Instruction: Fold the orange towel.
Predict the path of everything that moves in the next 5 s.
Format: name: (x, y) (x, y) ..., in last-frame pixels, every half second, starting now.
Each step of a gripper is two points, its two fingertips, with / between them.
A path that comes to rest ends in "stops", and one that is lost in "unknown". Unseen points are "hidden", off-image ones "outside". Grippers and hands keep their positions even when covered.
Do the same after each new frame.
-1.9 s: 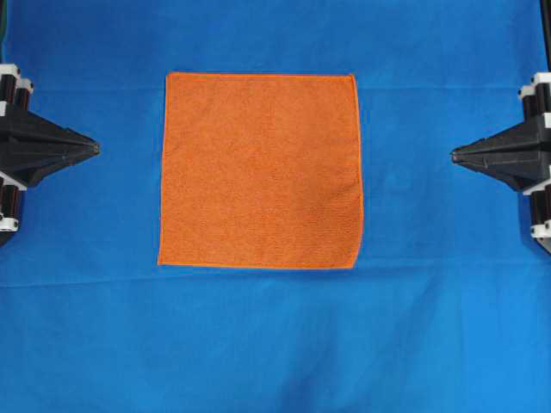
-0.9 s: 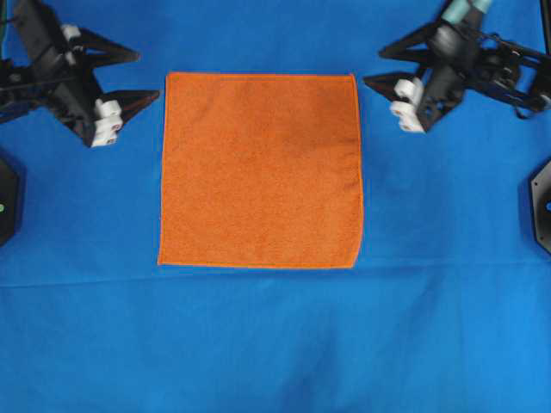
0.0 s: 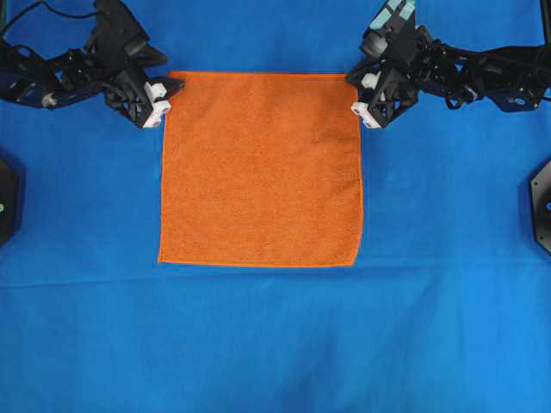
orange towel: (261, 169) (261, 169) (260, 160) (260, 179) (258, 200) (259, 205) (259, 211) stops
robot's left gripper: (168, 60)/(185, 84) (181, 75)/(182, 78) (176, 65)/(178, 68) (171, 126)/(172, 129) (159, 210)/(159, 214) (164, 232)/(164, 236) (171, 220)/(167, 262) (166, 172)/(167, 218) (165, 137)/(173, 179) (168, 152)/(174, 183) (171, 168)/(172, 172)
robot's right gripper: (343, 84)/(355, 67) (344, 81)/(352, 69) (341, 65)/(349, 53) (345, 116)/(351, 102) (350, 203)/(352, 188) (352, 220)/(354, 205) (350, 250)/(355, 205) (345, 206)/(355, 159) (341, 175)/(356, 131) (346, 181)/(359, 142) (346, 180)/(350, 165)

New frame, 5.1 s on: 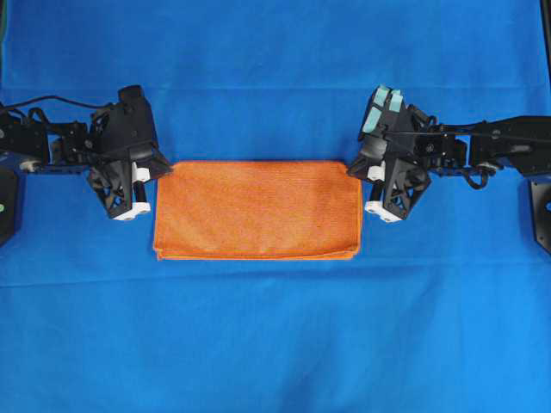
orange towel: (258, 210) (260, 199) (262, 188) (274, 182) (289, 178) (304, 173) (358, 169) (352, 173) (329, 172) (319, 173) (312, 175)
robot's left gripper: (171, 168)/(172, 172) (168, 172)/(168, 177) (153, 174)/(152, 180) (186, 224)/(185, 230) (265, 267)/(263, 273) (310, 274)/(308, 280) (393, 270)/(391, 276) (364, 270)/(363, 275) (300, 266)/(300, 271) (302, 255)/(296, 286) (274, 240)/(264, 288)
robot's right gripper: (346, 180)/(350, 165) (350, 166)/(354, 150) (362, 163)/(365, 145) (333, 109)/(339, 92) (273, 45)/(279, 28) (281, 48)/(287, 31) (355, 44)/(363, 27) (340, 57)/(347, 41) (292, 66)/(298, 51) (290, 80)/(300, 48) (294, 89)/(310, 41)

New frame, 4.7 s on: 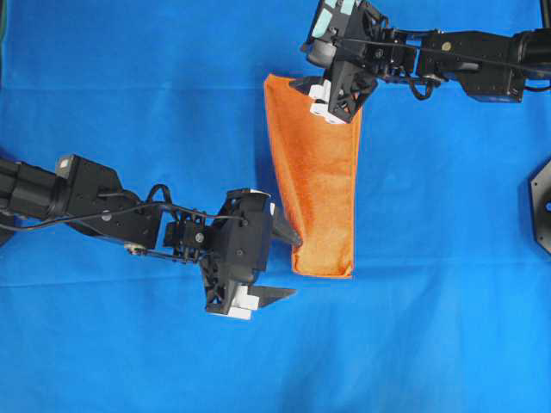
orange towel: (317, 174) (309, 176) (305, 177) (305, 177) (305, 177) (305, 175) (305, 173) (304, 172) (303, 166) (302, 163) (301, 180)
robot's left gripper: (302, 244)/(292, 297) (250, 227)/(240, 277) (208, 137)/(208, 187) (187, 127)/(190, 176) (230, 89)/(240, 135) (259, 57)/(274, 94) (268, 69)/(277, 89) (270, 80)/(272, 85) (267, 61)/(269, 66) (264, 63)/(265, 68) (256, 122)/(257, 128)
robot's right gripper: (287, 89)/(304, 39) (307, 89)/(324, 38) (361, 135)/(374, 81) (380, 164)/(390, 112) (355, 104)/(376, 59) (343, 102)/(366, 65) (347, 101)/(360, 80) (343, 99)/(350, 86) (346, 85)/(354, 72) (348, 75)/(356, 61) (345, 140)/(350, 124)

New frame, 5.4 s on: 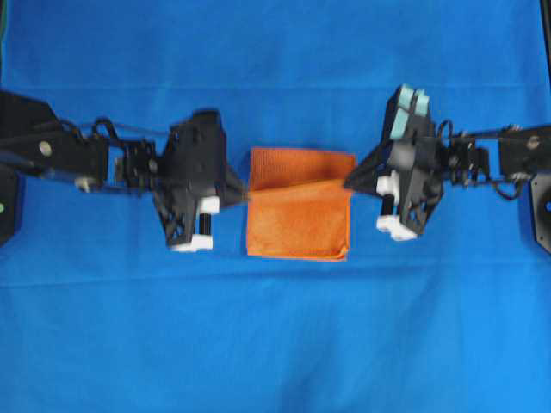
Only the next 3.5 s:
robot's left gripper: (249, 195)/(248, 200) (249, 233)/(249, 239) (250, 227)/(248, 251) (231, 209)/(225, 254) (155, 176)/(147, 227) (83, 152)/(77, 202) (78, 151)/(73, 200) (78, 150)/(73, 199)
robot's right gripper: (347, 192)/(350, 176) (342, 225)/(345, 209) (333, 241)/(340, 206) (338, 250)/(343, 199) (406, 215)/(405, 155) (461, 186)/(466, 131) (460, 194)/(463, 140) (460, 194)/(463, 140)

